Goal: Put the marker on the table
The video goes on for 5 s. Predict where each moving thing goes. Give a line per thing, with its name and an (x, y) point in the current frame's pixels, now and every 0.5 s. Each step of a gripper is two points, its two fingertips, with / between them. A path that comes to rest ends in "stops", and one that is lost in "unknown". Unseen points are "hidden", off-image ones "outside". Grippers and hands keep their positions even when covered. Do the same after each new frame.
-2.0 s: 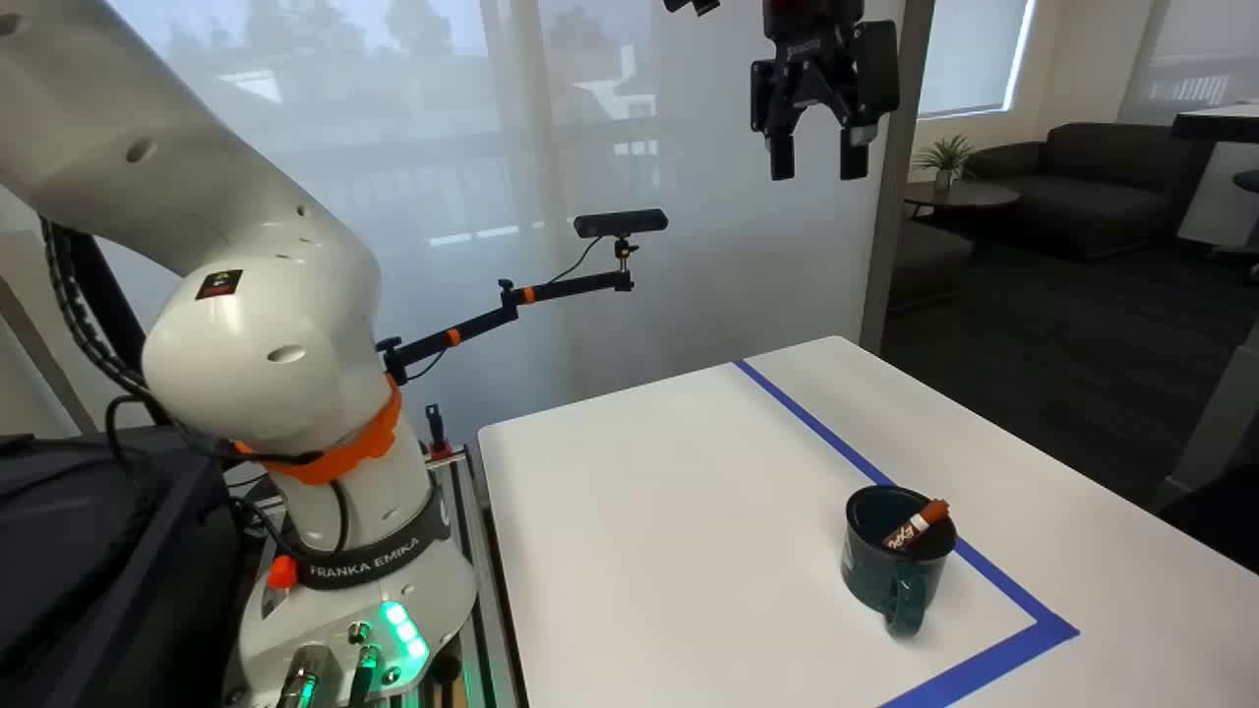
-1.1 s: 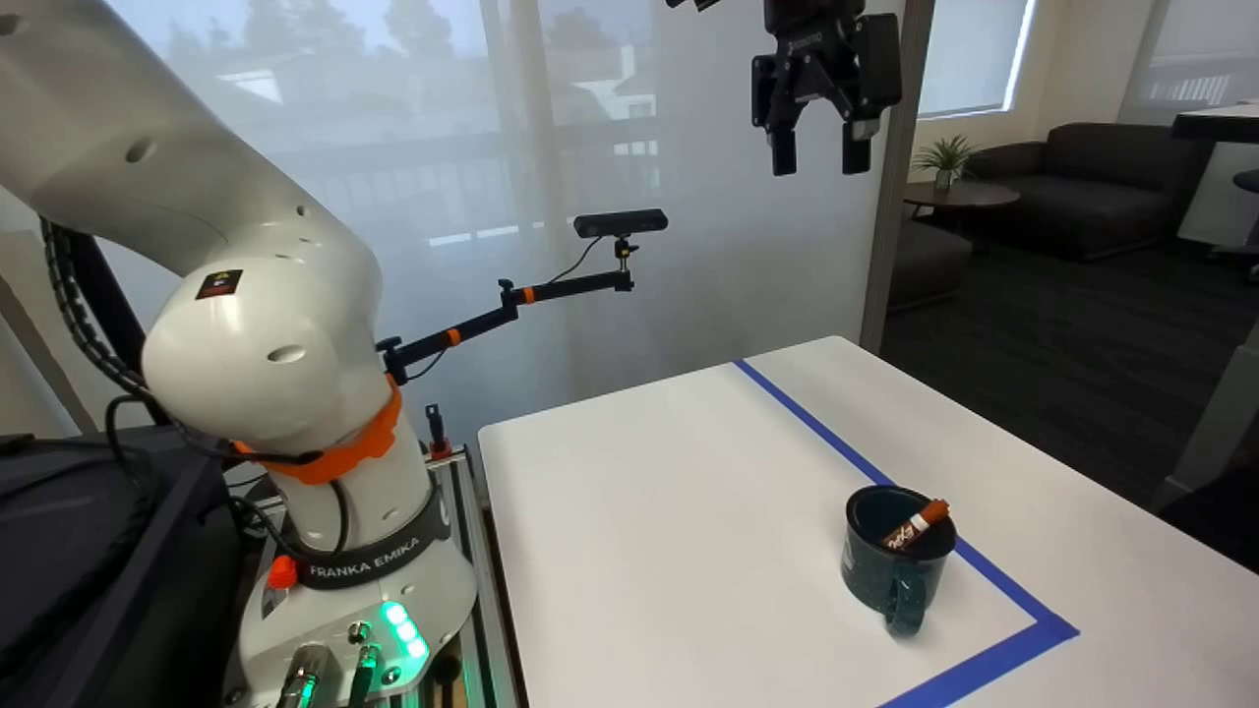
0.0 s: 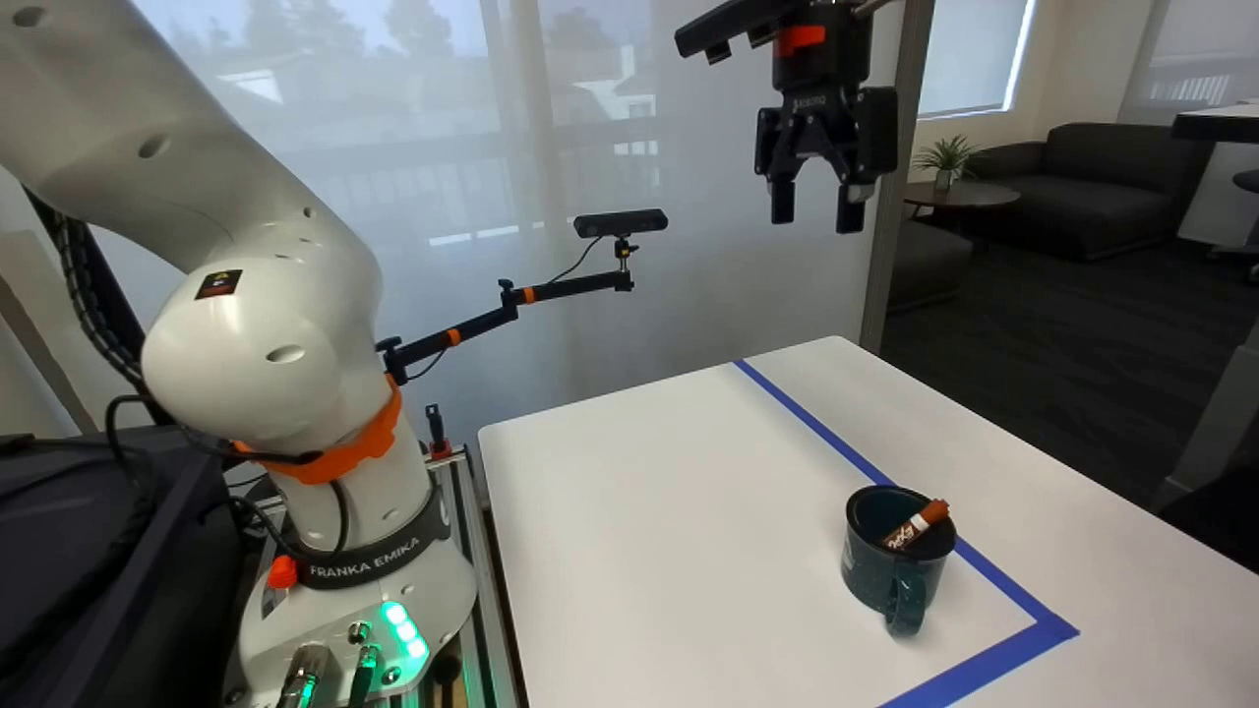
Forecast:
gripper: (850, 234)/(786, 226) (865, 316)/(807, 297) (871, 387)/(822, 359) (885, 436)/(839, 402) (886, 470)/(846, 429) (895, 515)/(858, 465) (919, 552)/(880, 495) (953, 536)/(908, 482) (954, 516)/(909, 469) (941, 515)/(906, 479) (936, 524)/(902, 489)

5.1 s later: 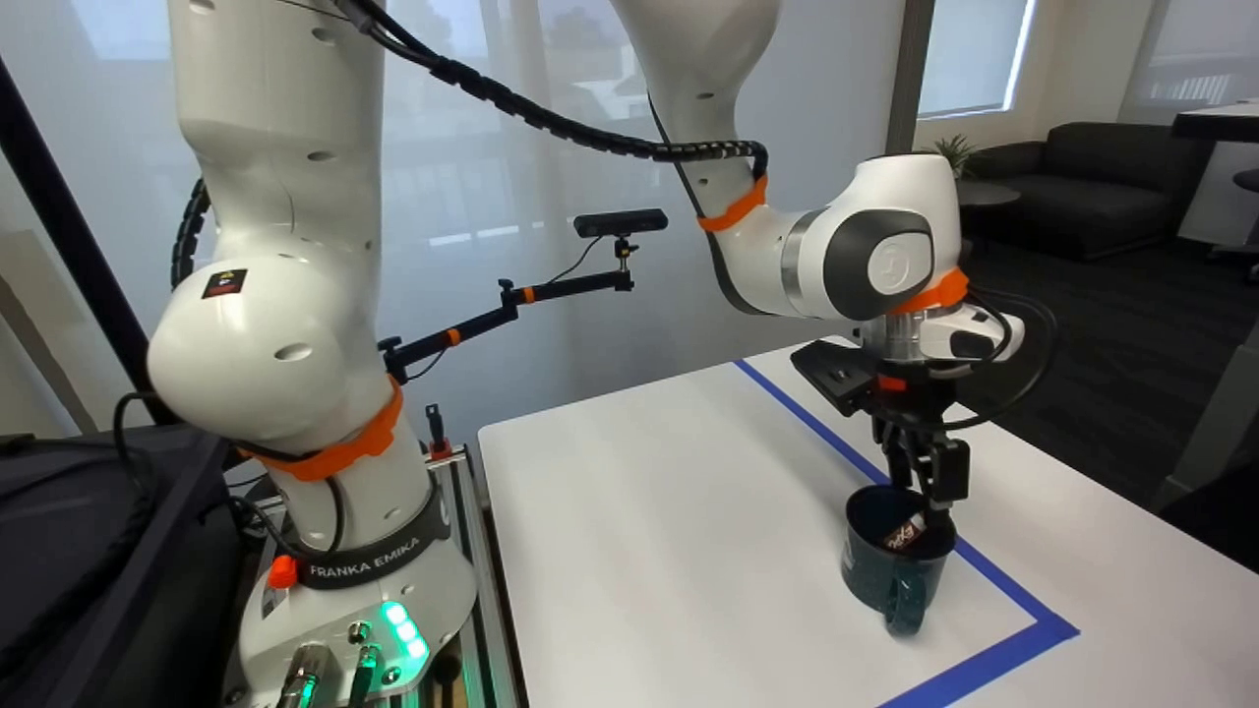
gripper: (936, 524)/(902, 490) (937, 529)/(901, 493) (947, 524)/(910, 489) (949, 505)/(913, 471) (919, 507)/(887, 474) (912, 520)/(882, 486) (916, 529)/(888, 495) (928, 538)/(898, 502) (957, 533)/(923, 500) (967, 528)/(930, 497) (959, 519)/(940, 503)

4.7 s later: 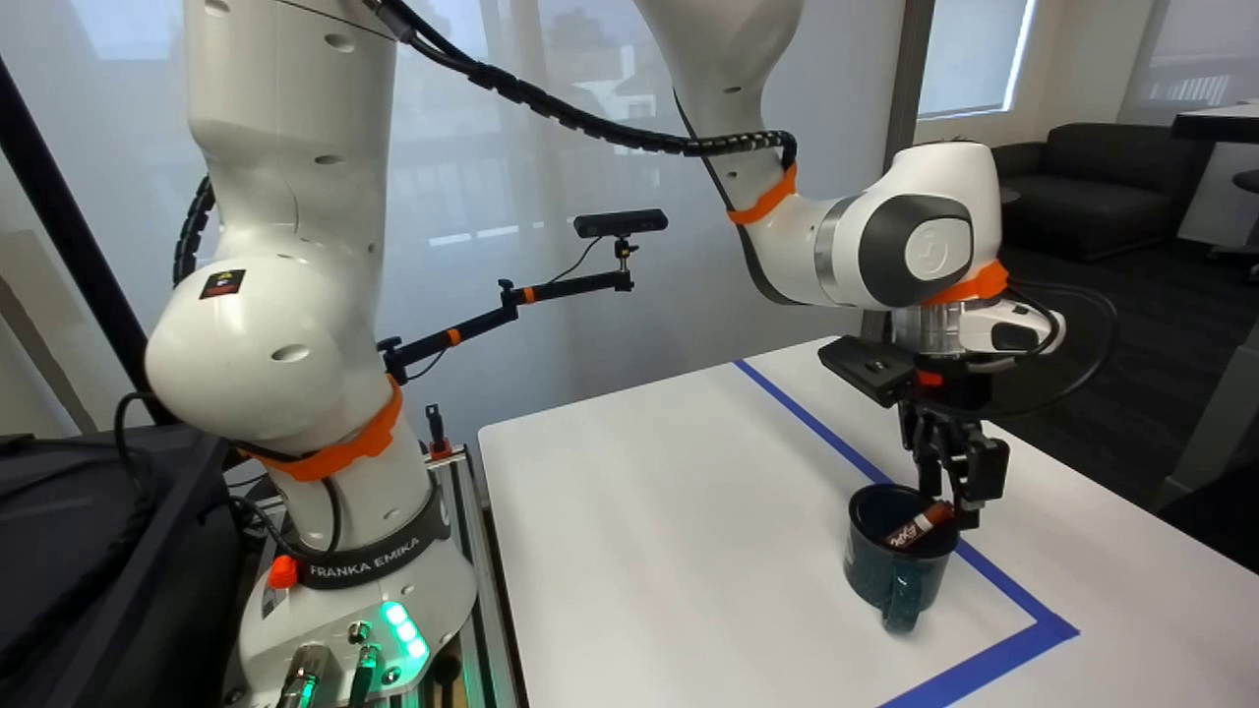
white marker with orange cap: (909, 533) (911, 534) (913, 535) (918, 505) (901, 433) (879, 389) (861, 388) (843, 387) (851, 425) (852, 456) (850, 474)
gripper: (967, 526)/(931, 496) (956, 514)/(944, 504) (956, 509)/(947, 502) (958, 467)/(948, 461) (939, 373)/(930, 371) (893, 319)/(884, 320) (871, 316)/(861, 316) (861, 342)/(849, 342) (863, 381)/(851, 382) (865, 415)/(853, 415) (866, 430)/(854, 431)

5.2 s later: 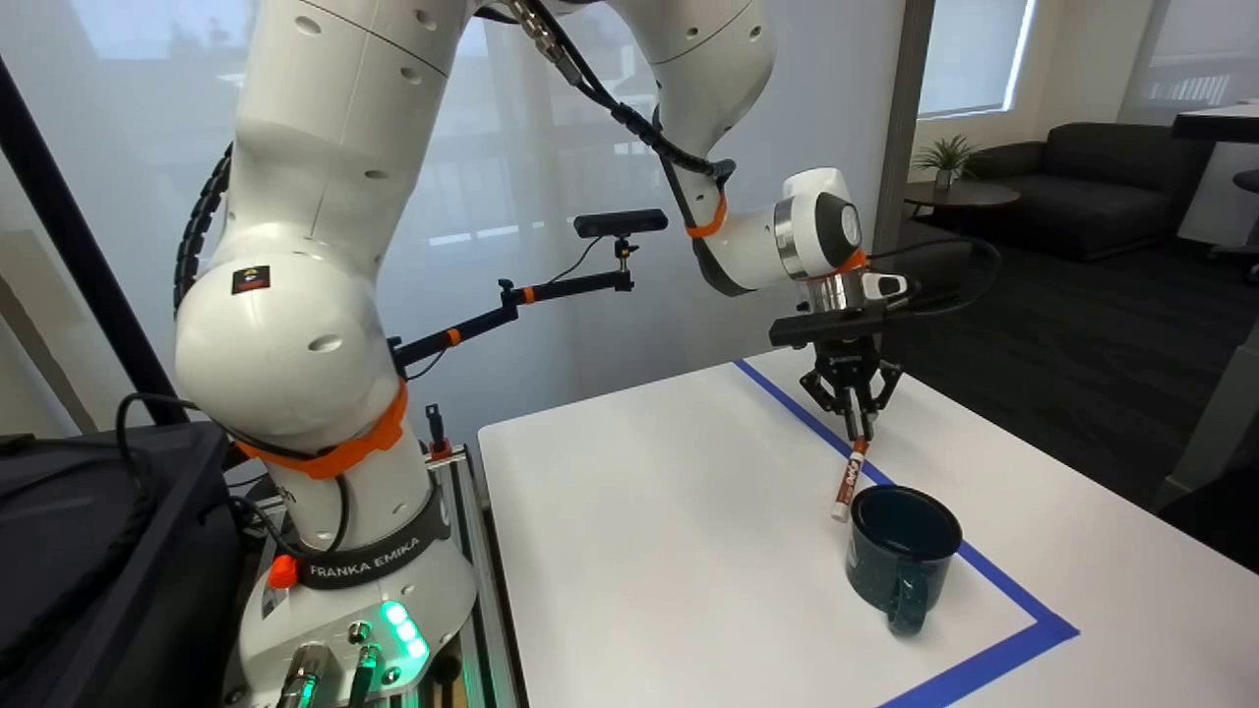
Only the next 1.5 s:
gripper: (869, 437)/(857, 437) (879, 455)/(870, 455) (912, 437)/(875, 439) (922, 370)/(859, 380)

